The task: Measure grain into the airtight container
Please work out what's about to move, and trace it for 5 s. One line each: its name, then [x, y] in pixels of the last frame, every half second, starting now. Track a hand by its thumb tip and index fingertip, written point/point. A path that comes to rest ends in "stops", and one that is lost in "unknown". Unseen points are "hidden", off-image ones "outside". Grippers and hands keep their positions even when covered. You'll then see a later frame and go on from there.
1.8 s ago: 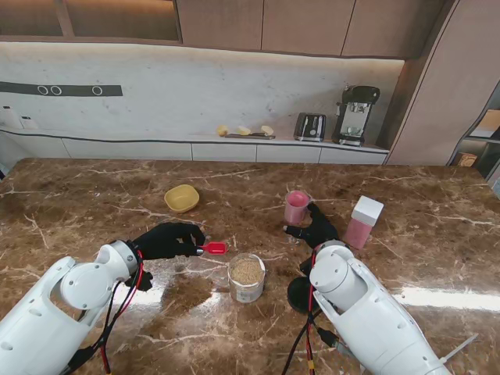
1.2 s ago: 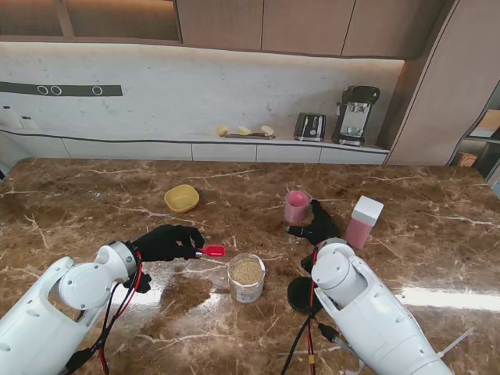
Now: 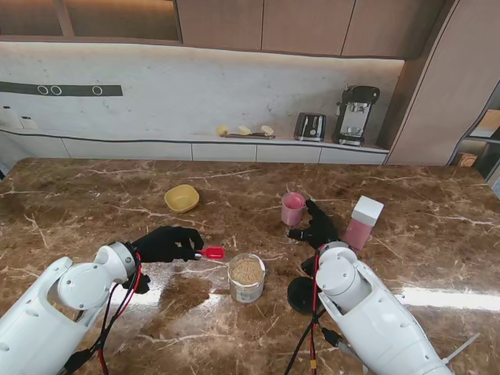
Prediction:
pink measuring cup: [293, 209] [289, 211] [287, 212] [287, 212] [287, 212] [287, 212] [287, 213] [286, 218] stops
right hand: [288, 234]/[308, 202] [289, 237]/[306, 206] [290, 234]/[307, 202] [285, 227]/[302, 196] [281, 222]/[296, 191] [278, 222]/[290, 190] [277, 227]/[289, 195] [281, 232]/[292, 199] [283, 230]/[289, 198] [283, 229]/[285, 200] [282, 230]/[284, 203]

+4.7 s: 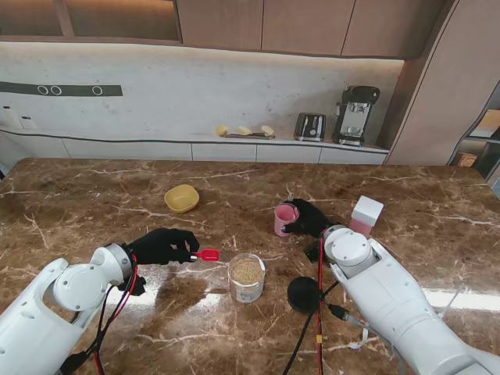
red plastic scoop: [196, 254] [195, 254] [195, 253] [195, 253] [195, 251] [199, 250] [206, 247] [215, 248] [219, 250] [222, 249] [229, 251]
pink measuring cup: [286, 220] [286, 222] [287, 223] [286, 225] [287, 229] [295, 221] [302, 217] [304, 226] [304, 230] stops
left hand: [195, 258]/[194, 250] [194, 258]/[193, 250] [193, 258]/[191, 250] [193, 257]/[192, 250] [194, 256]/[192, 248] [198, 254]/[196, 246] [205, 252]/[204, 244] [214, 252]/[214, 244] [219, 254]/[218, 246] [222, 254]/[221, 245] [228, 257]/[227, 248]
right hand: [283, 229]/[284, 202] [282, 231]/[284, 203] [280, 232]/[284, 203] [279, 235]/[282, 208] [278, 239]/[285, 213] [283, 231]/[295, 204] [286, 227]/[304, 199] [284, 236]/[304, 207] [282, 240]/[302, 211] stops

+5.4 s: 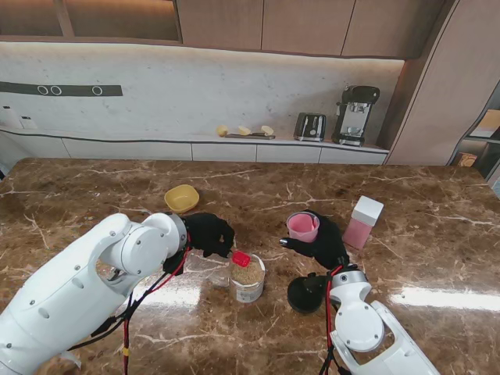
red plastic scoop: [230, 249] [234, 253] [237, 255] [235, 254] [239, 256] [237, 256] [237, 259] [239, 263] stops
left hand: [229, 255]/[229, 247] [232, 259]/[231, 250] [236, 260]/[236, 251] [234, 259]/[235, 249] [238, 262]/[239, 252] [236, 262]/[238, 252] [237, 265]/[239, 255] [239, 271]/[242, 260] [240, 274]/[242, 263] stops

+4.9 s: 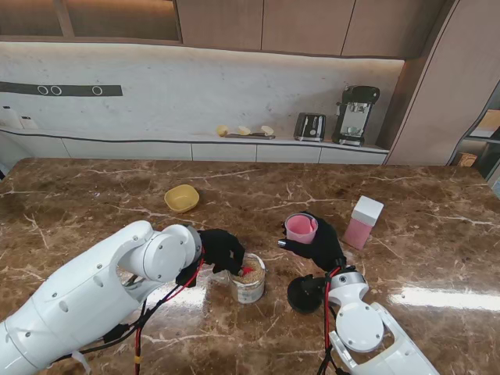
red plastic scoop: [237, 265] [237, 264] [235, 265] [233, 265] [230, 265] [229, 264] [227, 262] [223, 263] [220, 262] [226, 249] [231, 237]
pink measuring cup: [301, 232] [300, 232] [299, 232] [298, 233] [297, 234] [297, 234] [297, 234] [297, 235] [297, 235] [294, 237] [291, 239]
left hand: [239, 274]/[238, 263] [240, 273]/[238, 263] [239, 273]/[237, 263] [237, 273]/[234, 263] [235, 272]/[231, 263] [235, 271]/[231, 262] [234, 270]/[229, 261] [230, 267]/[226, 260] [227, 262]/[220, 263] [234, 249]/[227, 251] [241, 237]/[234, 240]
right hand: [279, 243]/[299, 213] [278, 243]/[298, 214] [277, 243]/[298, 214] [277, 244]/[297, 215] [276, 245]/[295, 216] [276, 245]/[295, 216] [276, 245]/[295, 216] [276, 246]/[295, 216] [276, 247]/[295, 217] [273, 250]/[292, 219] [271, 253]/[289, 221]

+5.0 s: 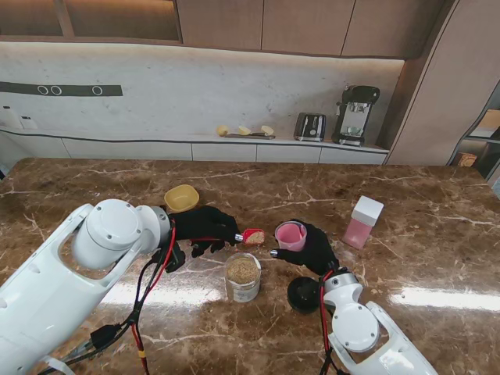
red plastic scoop: [231, 237] [241, 232] [248, 230] [252, 228] [255, 225] [258, 223] [258, 225] [251, 220] [231, 228] [222, 245] [224, 251]
pink measuring cup: [291, 239] [282, 242] [277, 243] [277, 243] [277, 243] [277, 243] [277, 243] [280, 242] [289, 239] [293, 238] [294, 237]
left hand: [241, 237]/[234, 240] [251, 232]/[243, 235] [257, 233]/[251, 232] [259, 236]/[255, 226] [256, 233]/[259, 220] [257, 230]/[262, 217] [256, 232]/[261, 218] [253, 229]/[253, 215] [235, 236]/[231, 224] [223, 254]/[221, 241] [223, 261]/[222, 247]
right hand: [271, 253]/[289, 221] [262, 258]/[280, 223] [259, 260]/[276, 224] [258, 260]/[276, 224] [258, 260]/[276, 224] [258, 259]/[276, 224] [259, 259]/[276, 224] [260, 258]/[278, 223] [269, 253]/[288, 220] [272, 252]/[292, 219] [273, 251]/[293, 218]

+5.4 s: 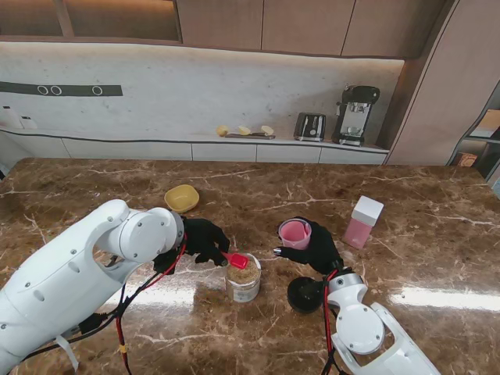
red plastic scoop: [226, 254] [226, 252] [230, 254] [230, 252] [232, 254] [236, 258] [233, 259] [232, 259] [233, 260] stops
left hand: [225, 263]/[224, 250] [225, 261]/[223, 249] [229, 263]/[228, 249] [227, 262]/[229, 247] [228, 263]/[231, 249] [232, 266]/[237, 252] [227, 267]/[234, 252] [226, 268]/[233, 253] [228, 270]/[234, 254] stops

